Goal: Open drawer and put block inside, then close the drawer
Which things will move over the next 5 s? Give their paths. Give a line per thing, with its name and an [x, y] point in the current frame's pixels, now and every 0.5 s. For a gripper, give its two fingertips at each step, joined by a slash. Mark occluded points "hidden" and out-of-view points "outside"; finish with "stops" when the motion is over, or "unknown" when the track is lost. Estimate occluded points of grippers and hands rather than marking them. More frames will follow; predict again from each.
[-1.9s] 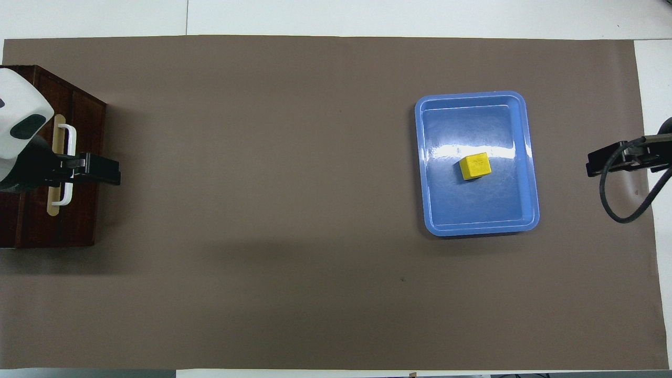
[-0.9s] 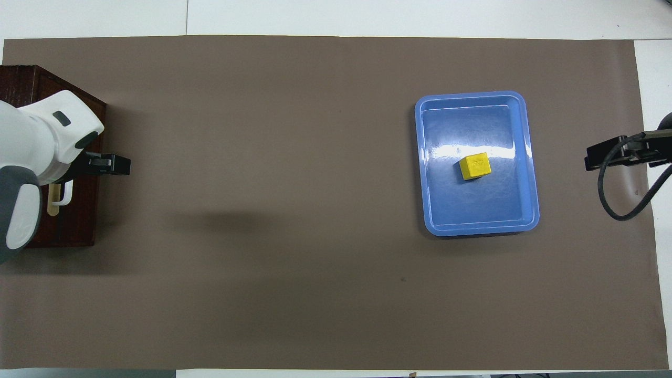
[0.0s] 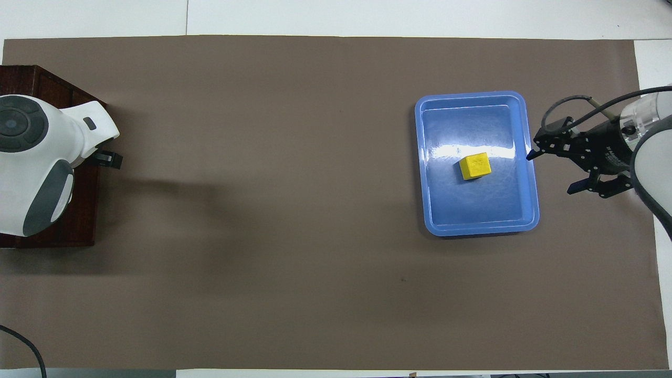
yellow block: [475, 166] [475, 166] [475, 166] [475, 166] [475, 166] [475, 166] [475, 166] [475, 165] [475, 162] [466, 153] [419, 141]
wooden drawer with white handle: [17, 160] [19, 160] [46, 159] [87, 159] stops
robot's left gripper: [107, 159]/[59, 149] [115, 165]/[68, 154] [155, 162]/[111, 150] [201, 168]/[158, 158] [201, 163]/[155, 157] [207, 156]/[156, 175] [235, 168]/[201, 213] [231, 154]/[228, 205] [232, 159]/[233, 204] [237, 158]/[240, 202] [244, 156]/[246, 201]
robot's right gripper: [568, 187]/[530, 156] [531, 187]/[511, 147] [508, 189]/[496, 150] [491, 185]/[480, 147] [489, 186]/[477, 150] [491, 186]/[479, 151] [488, 187]/[477, 153] [486, 185]/[476, 155] [479, 177]/[473, 157] [484, 163]/[477, 141] [426, 151]/[418, 127]

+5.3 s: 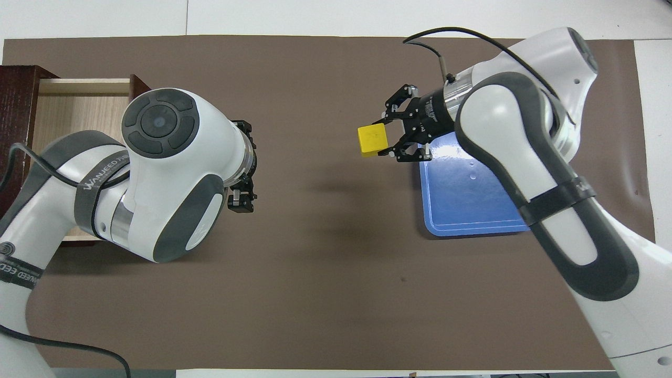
yellow block: [373, 139] [326, 145] [313, 149] [314, 149] [314, 148] [283, 143] [181, 135] [79, 141] [87, 170] [90, 177] [92, 181]
robot's left gripper: [250, 147]/[251, 193] [255, 137]/[262, 182] [295, 126]/[303, 168] [301, 129]/[308, 169] [303, 138]/[307, 163] [296, 136]/[301, 161] [175, 120]/[177, 149] [66, 125]/[63, 152] [88, 160]/[85, 184] [84, 154]/[80, 191] [153, 130]/[147, 175]
robot's right gripper: [382, 151]/[377, 127] [330, 159]/[327, 134] [318, 163]/[315, 138] [318, 163]/[314, 138] [318, 161]/[315, 136] [323, 166]/[318, 121] [333, 158]/[329, 114] [406, 149]/[393, 105] [482, 154]/[450, 120] [543, 142]/[498, 131] [604, 125]/[552, 130]

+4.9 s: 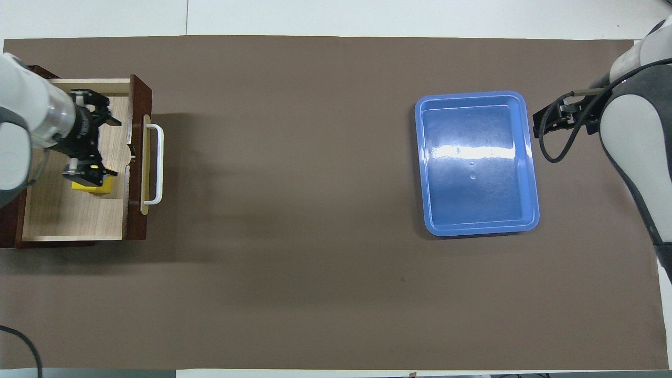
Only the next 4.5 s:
wooden drawer with white handle: [87, 159] [86, 159] [72, 161] [24, 161] [17, 162] stops
robot's left gripper: [114, 125]/[110, 171] [160, 143]/[155, 185] [127, 139]/[121, 181] [56, 140]/[49, 183] [58, 139]/[47, 182] [73, 150]/[38, 192] [105, 171]/[52, 192] [113, 167]/[58, 177] [112, 193]/[54, 196] [107, 183]/[51, 185]
robot's right gripper: [587, 128]/[538, 131] [635, 142]/[579, 148] [628, 164]/[575, 169] [634, 164]/[580, 169] stops

